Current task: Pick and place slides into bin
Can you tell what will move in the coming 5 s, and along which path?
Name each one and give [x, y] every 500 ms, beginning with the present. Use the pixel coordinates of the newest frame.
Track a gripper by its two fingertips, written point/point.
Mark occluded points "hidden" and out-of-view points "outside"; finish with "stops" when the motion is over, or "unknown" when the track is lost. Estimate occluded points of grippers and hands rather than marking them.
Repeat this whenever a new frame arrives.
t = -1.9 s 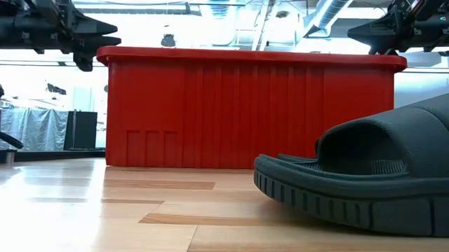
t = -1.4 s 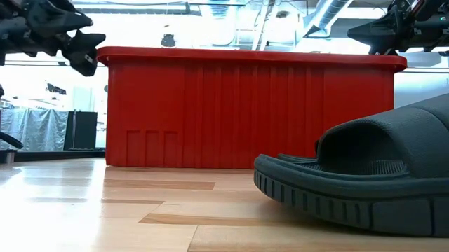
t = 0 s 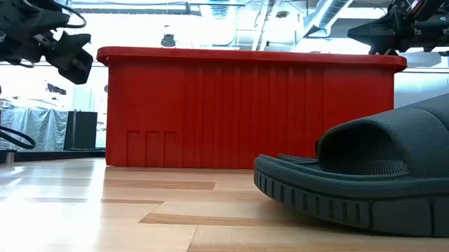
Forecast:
robot's left gripper: [88, 34]/[68, 18] [77, 35]/[54, 17] stops
robot's right gripper: [347, 35]/[347, 35] [347, 35]/[347, 35] [347, 35]/[347, 35] [347, 30]/[347, 30] outside outside outside outside outside outside outside

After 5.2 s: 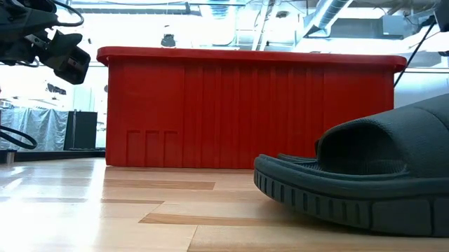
dark slide sandal: [375, 160] [375, 160] [375, 160] [375, 160] [378, 152] [381, 154] [393, 155] [382, 90] [332, 55] [273, 32] [260, 62]
robot's right gripper: outside outside outside outside outside outside outside outside outside outside [264, 45]/[264, 45]

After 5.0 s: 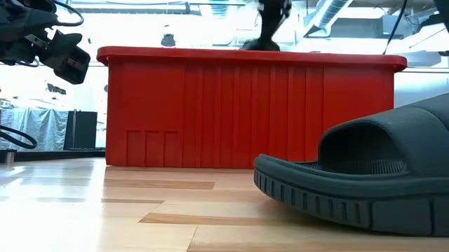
robot's right gripper: [264, 45]/[264, 45] [265, 98]/[265, 98] [266, 119]/[266, 119] [266, 120]/[266, 120] [264, 120]/[264, 120] [264, 121]/[265, 121] [262, 120]/[263, 121] [261, 108]/[261, 108] [269, 60]/[271, 60] [278, 3]/[279, 7] outside

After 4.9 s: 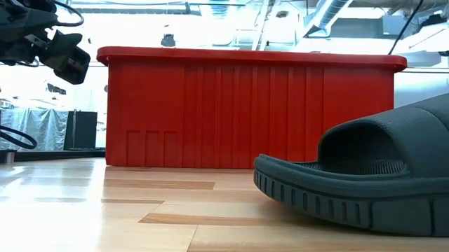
dark slide sandal: [387, 172] [387, 172] [387, 172] [387, 172] [387, 172] [387, 172] [387, 172] [387, 172] [387, 172] [387, 154] [379, 148]

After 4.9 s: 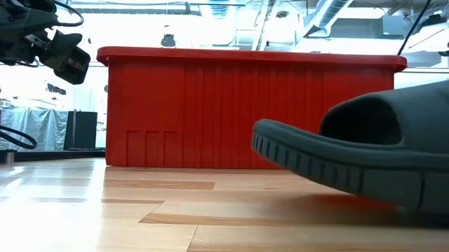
dark slide sandal: [387, 148] [345, 147] [311, 92] [277, 36] hidden hidden hidden hidden hidden hidden hidden
robot's right gripper: outside outside outside outside [284, 41]/[284, 41] [295, 76]/[295, 76] [311, 97]/[311, 97] [304, 112]/[304, 112] [301, 112]/[301, 112] [301, 112]/[300, 112] [316, 125]/[316, 125]

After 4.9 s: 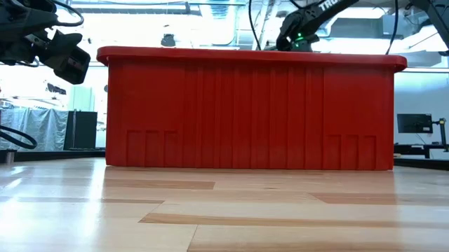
robot's right gripper: [313, 122]/[312, 123] [313, 126]/[312, 126] [293, 103]/[293, 103] [277, 52]/[278, 53] [286, 19]/[286, 20] outside outside outside outside [375, 3]/[368, 9] [391, 2]/[383, 8]

